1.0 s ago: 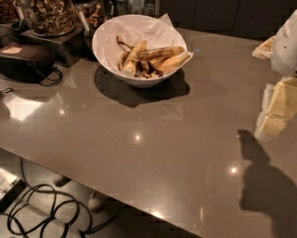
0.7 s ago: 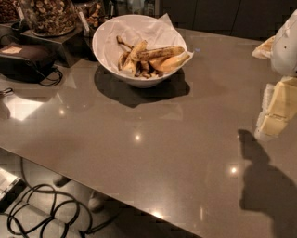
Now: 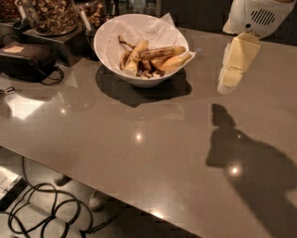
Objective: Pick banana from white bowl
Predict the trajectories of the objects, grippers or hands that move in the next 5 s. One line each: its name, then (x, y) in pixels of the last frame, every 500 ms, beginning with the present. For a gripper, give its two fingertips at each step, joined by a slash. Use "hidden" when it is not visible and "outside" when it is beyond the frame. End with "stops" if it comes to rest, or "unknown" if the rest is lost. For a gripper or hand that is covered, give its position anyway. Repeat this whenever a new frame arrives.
robot gripper: (225, 92)/(222, 87) (216, 85)/(213, 81) (199, 75)/(197, 71) (183, 66)/(182, 62) (169, 62)/(169, 57) (162, 61)/(162, 54) (156, 64)/(157, 53) (155, 73)/(156, 56) (155, 76)/(155, 58) (155, 67)/(155, 56) (157, 66)/(157, 57)

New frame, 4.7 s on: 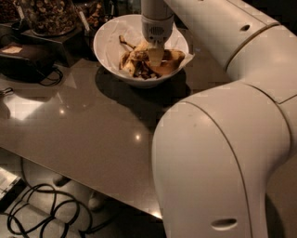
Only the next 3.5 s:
brown-spotted banana: (157, 55) (160, 55) (161, 55) (160, 53) (157, 50) (154, 52) (154, 60) (153, 67)
robot gripper: (155, 66)/(155, 57) (157, 66)/(158, 57) (158, 66)/(158, 56) (158, 65)/(158, 55) (157, 62)/(157, 52) (155, 65)/(155, 54) (154, 74)/(155, 63) (152, 82)/(153, 70)

